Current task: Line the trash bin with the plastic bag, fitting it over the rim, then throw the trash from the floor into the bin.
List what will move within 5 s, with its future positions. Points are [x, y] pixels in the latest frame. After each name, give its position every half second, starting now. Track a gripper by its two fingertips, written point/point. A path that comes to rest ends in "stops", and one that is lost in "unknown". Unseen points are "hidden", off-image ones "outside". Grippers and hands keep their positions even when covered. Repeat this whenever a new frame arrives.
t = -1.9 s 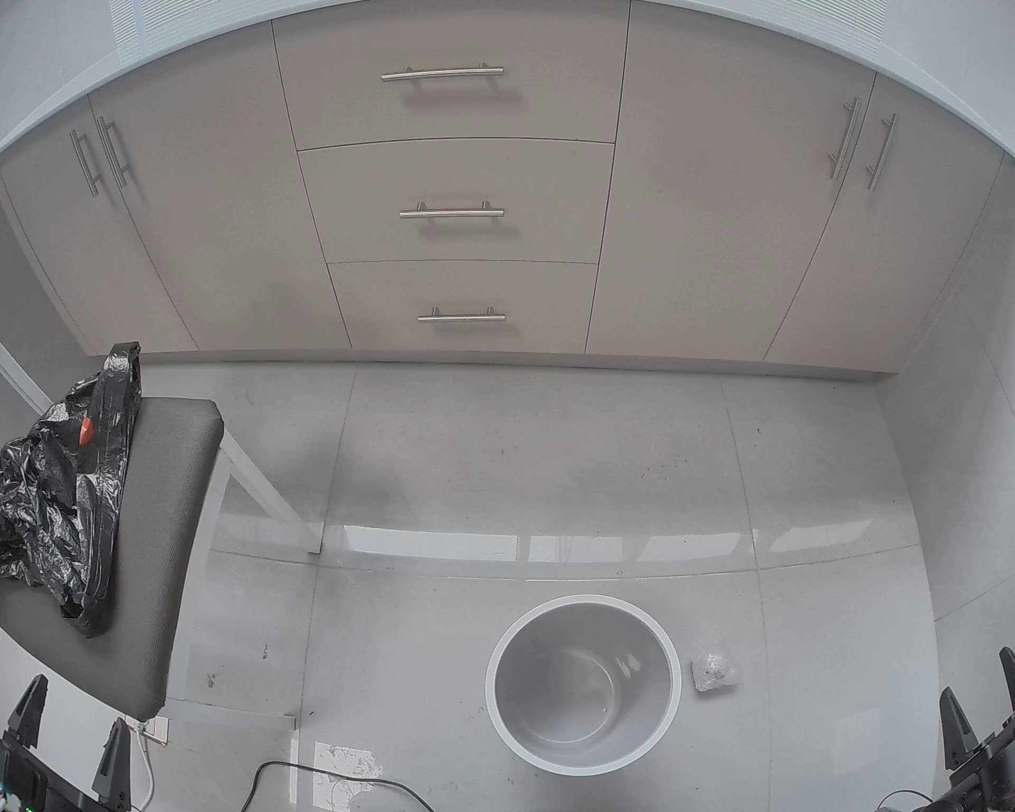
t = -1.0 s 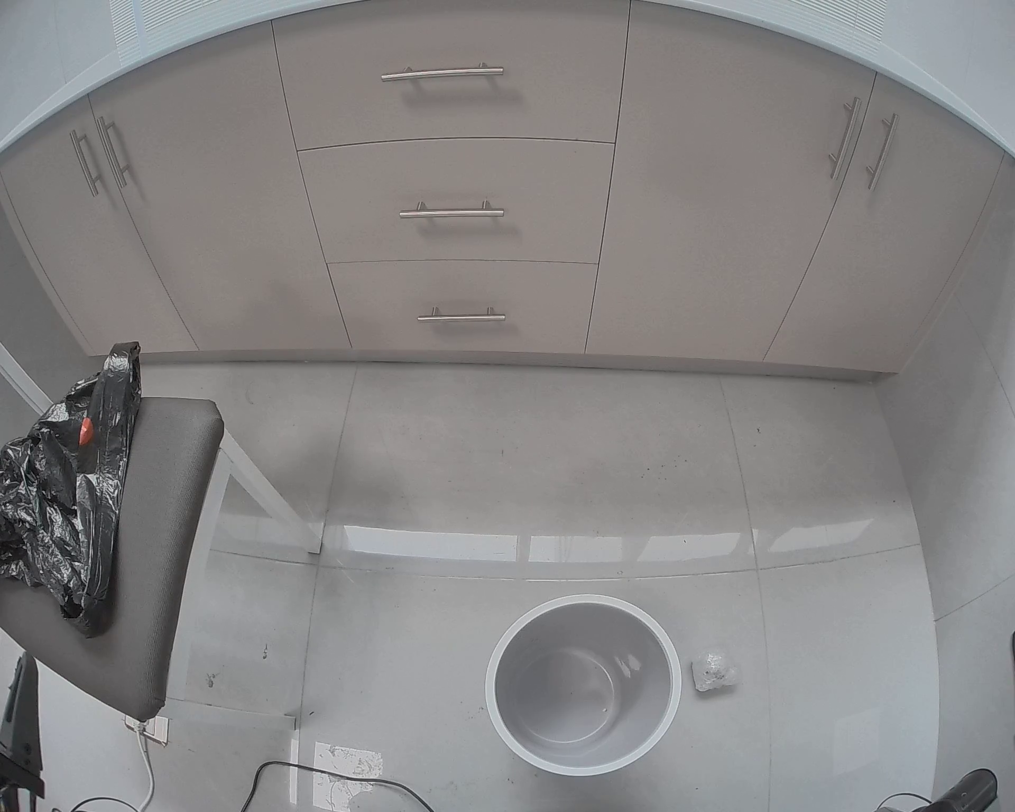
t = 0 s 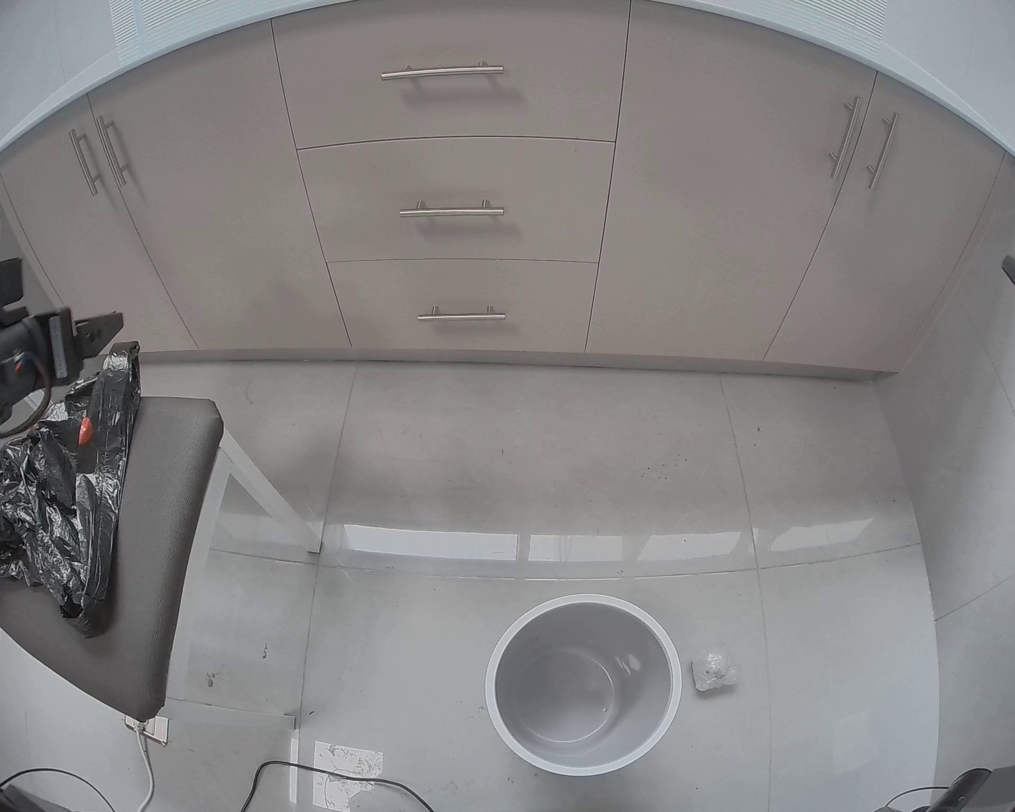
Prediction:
black plastic bag: [67, 495] [67, 495] [67, 495] [67, 495] [65, 496] [63, 498] [82, 489] [174, 458] [331, 418] [488, 429] [572, 471]
robot's left gripper: [44, 331]/[116, 318] [81, 336]/[145, 346] [80, 356]/[142, 366] [80, 361]/[141, 370] [80, 362]/[128, 367] [91, 368]/[94, 368] [132, 367]/[135, 367] [249, 365]/[252, 363] [353, 270]/[357, 266] [496, 248]/[501, 243] [578, 296]/[584, 292]
robot's right gripper: [1005, 263]/outside [964, 279]/[991, 323] [954, 285]/[983, 328] [955, 285]/[983, 327] [955, 284]/[983, 327] [958, 283]/[986, 326] [963, 288]/[989, 331] [949, 323]/[982, 353] [809, 439]/[865, 438] [643, 594]/[722, 557] [569, 607]/[656, 567]

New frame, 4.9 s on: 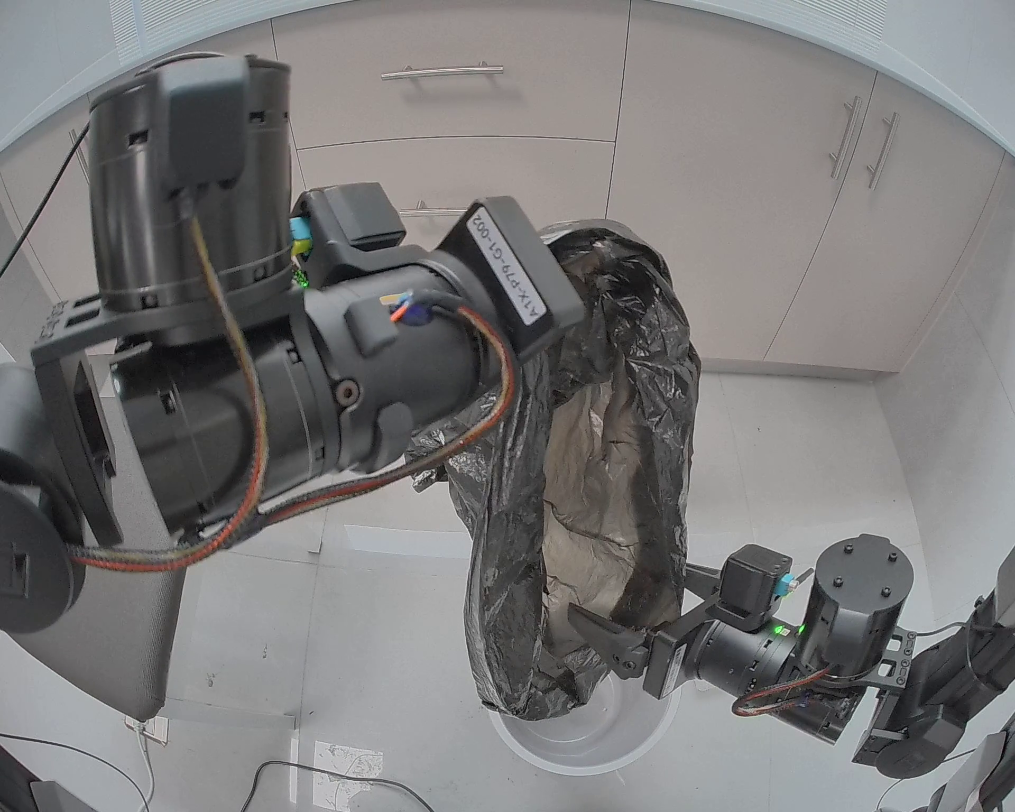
black plastic bag: [571, 469] [574, 475] [577, 481] [598, 521] [618, 558] [645, 608] [655, 655] [637, 678] [625, 680] [611, 674] [596, 668]
robot's left gripper: [572, 291]/[578, 286] [591, 310]/[597, 306] [592, 328]/[598, 324] [608, 385]/[614, 382] [614, 426]/[620, 423] [625, 547]/[631, 546] [615, 610]/[620, 609] [603, 649]/[608, 649] [598, 632]/[602, 631] [580, 613]/[584, 612] [560, 615]/[563, 614]
robot's right gripper: [578, 606]/[665, 565] [547, 599]/[635, 567] [603, 569]/[606, 568] [642, 598]/[646, 596] [700, 631]/[703, 629] [768, 625]/[771, 622] [735, 676]/[738, 672] [704, 722]/[706, 718] [665, 699]/[668, 696] [645, 673]/[648, 671] [638, 663]/[641, 661]

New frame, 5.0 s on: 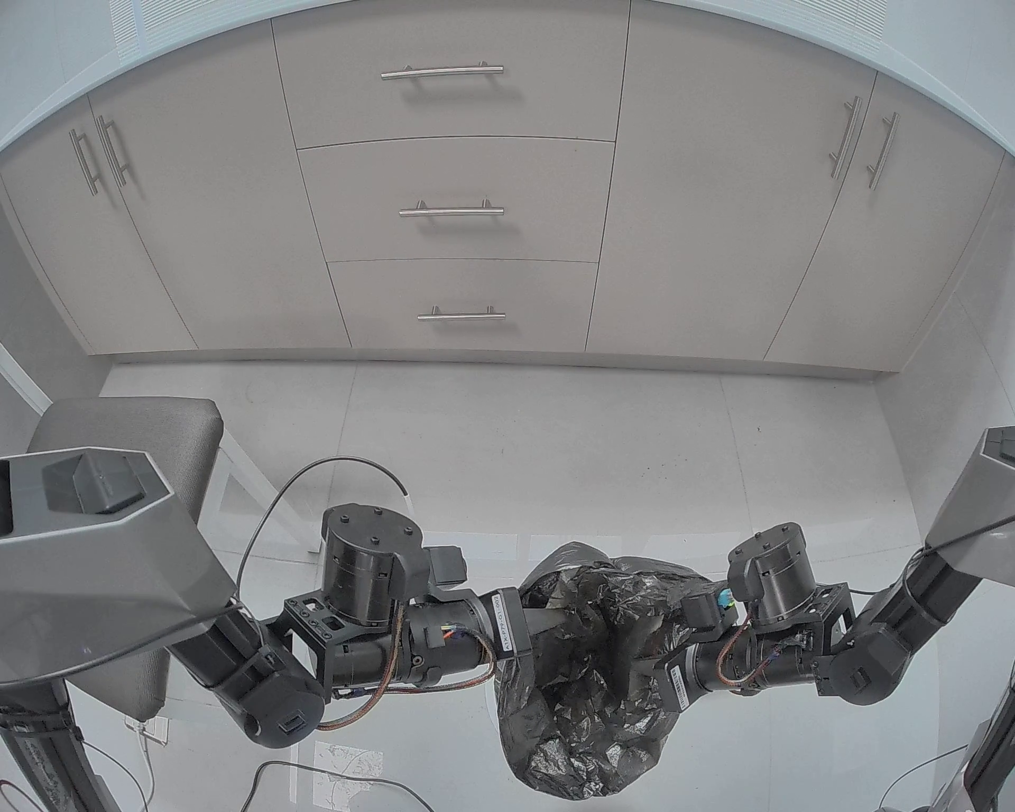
black plastic bag: [596, 668] [588, 669] [592, 691] [592, 691] [593, 691] [593, 691] [592, 691] [593, 689] stops
robot's left gripper: [560, 615]/[563, 614] [547, 614]/[550, 613] [541, 632]/[544, 631] [538, 636]/[541, 637] [533, 642]/[536, 642] [533, 643]/[536, 643] [530, 640]/[533, 640] [529, 639]/[532, 639] [530, 636]/[533, 636] [529, 638]/[532, 638] [499, 636]/[560, 642]
robot's right gripper: [638, 663]/[641, 661] [634, 670]/[637, 668] [653, 705]/[656, 704] [677, 689]/[680, 687] [678, 680]/[681, 678] [652, 695]/[713, 660] [639, 658]/[704, 616] [602, 625]/[666, 584] [595, 593]/[660, 556] [603, 590]/[668, 555] [602, 587]/[667, 552]

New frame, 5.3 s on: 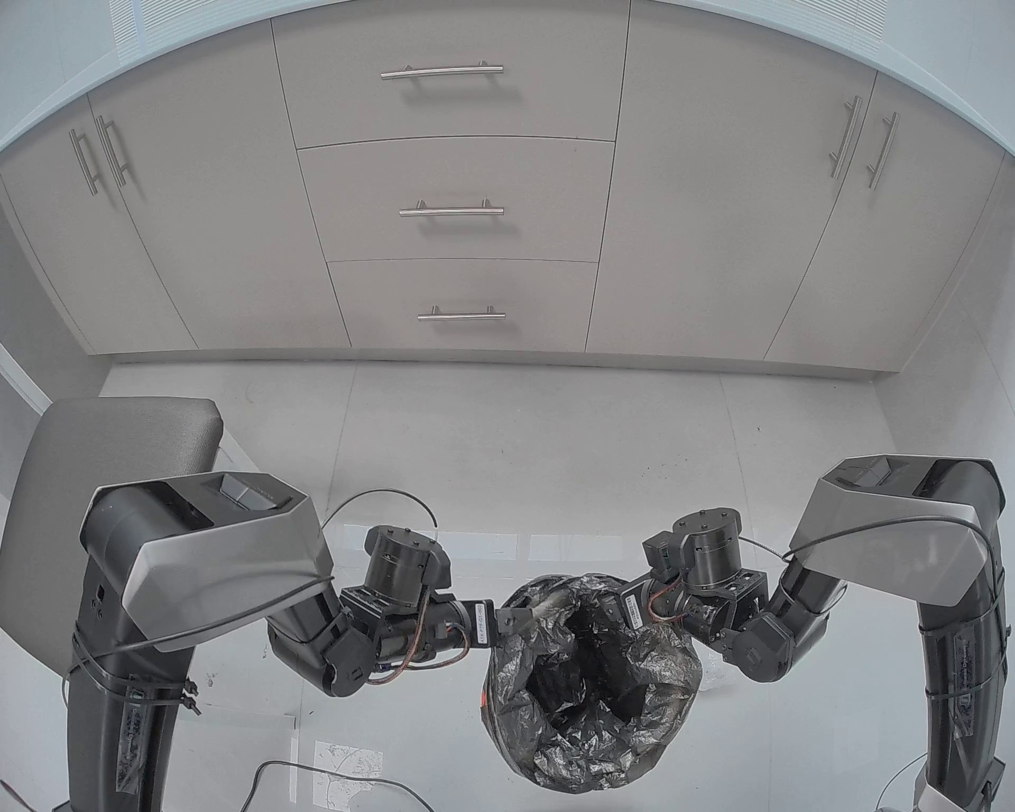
robot's left gripper: [461, 612]/[528, 611] [436, 589]/[505, 587] [432, 600]/[501, 607] [431, 599]/[501, 605] stops
robot's right gripper: [601, 586]/[667, 551] [600, 588]/[666, 553] [616, 590]/[681, 557] [639, 599]/[703, 566] [664, 602]/[727, 570] [673, 600]/[734, 570] [665, 602]/[724, 572] [632, 577]/[697, 544] [608, 597]/[672, 562] [581, 587]/[645, 553] [600, 577]/[663, 547]

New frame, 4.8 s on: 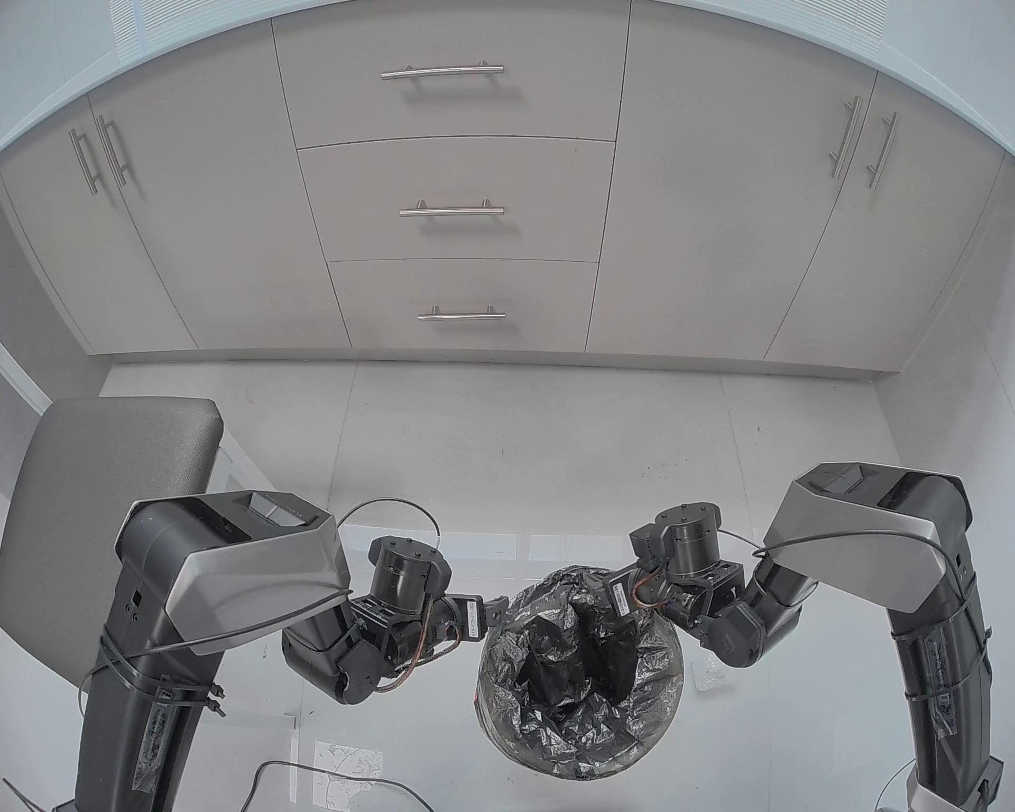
robot's right gripper: [594, 574]/[657, 543] [603, 579]/[666, 549] [549, 615]/[616, 571] [557, 616]/[620, 577] [567, 620]/[629, 581] [576, 619]/[638, 582] [602, 644]/[666, 601] [602, 635]/[663, 597] [595, 596]/[658, 563] [604, 614]/[667, 579] [666, 558]/[731, 528]

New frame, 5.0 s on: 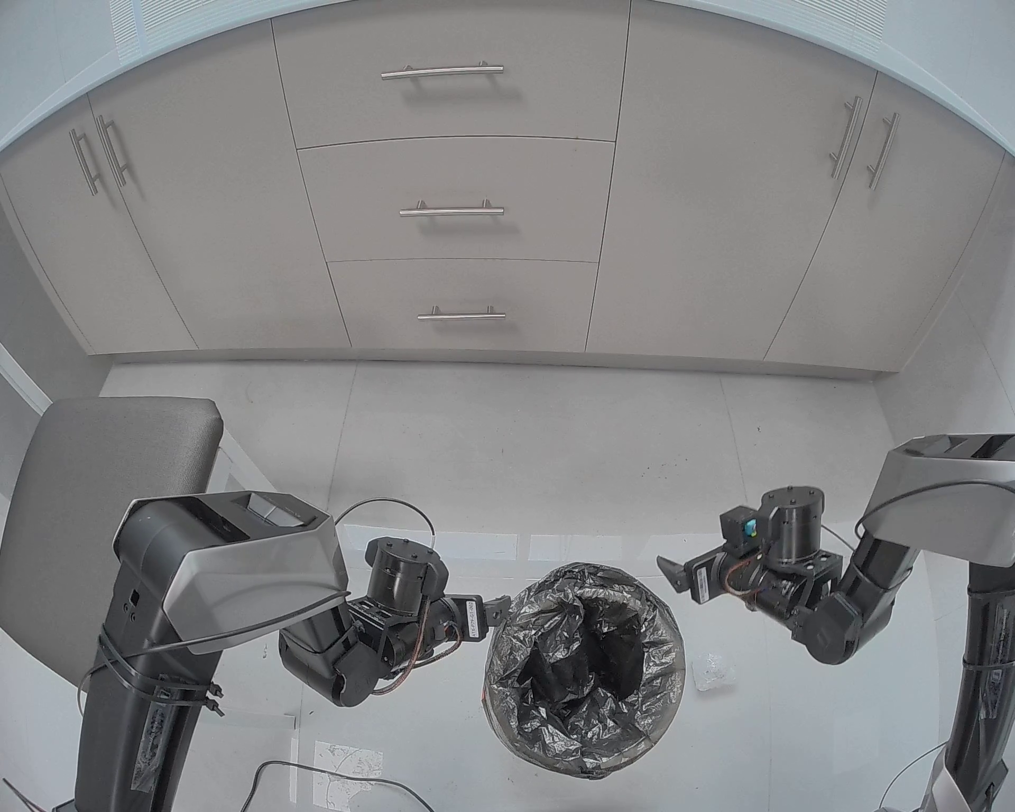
crumpled clear plastic wrapper: [714, 671] [714, 671] [714, 671] [714, 671] [714, 671] [713, 671] [711, 671] [714, 673] [743, 660] [762, 593] [745, 547]
robot's left gripper: [439, 597]/[507, 598] [439, 596]/[508, 597] [440, 597]/[508, 598] [440, 599]/[508, 600] [441, 596]/[509, 597] [441, 596]/[509, 597] [440, 596]/[509, 597] [440, 596]/[508, 597] [439, 593]/[508, 593] [402, 525]/[480, 522] [228, 488]/[316, 489]
robot's right gripper: [666, 558]/[731, 528] [690, 410]/[753, 400] [724, 408]/[780, 408] [728, 565]/[778, 555] [708, 621]/[760, 609] [689, 659]/[743, 651] [699, 658]/[730, 652] [714, 656]/[720, 655] [747, 670]/[754, 668] [764, 570]/[772, 568] [743, 517]/[753, 513]

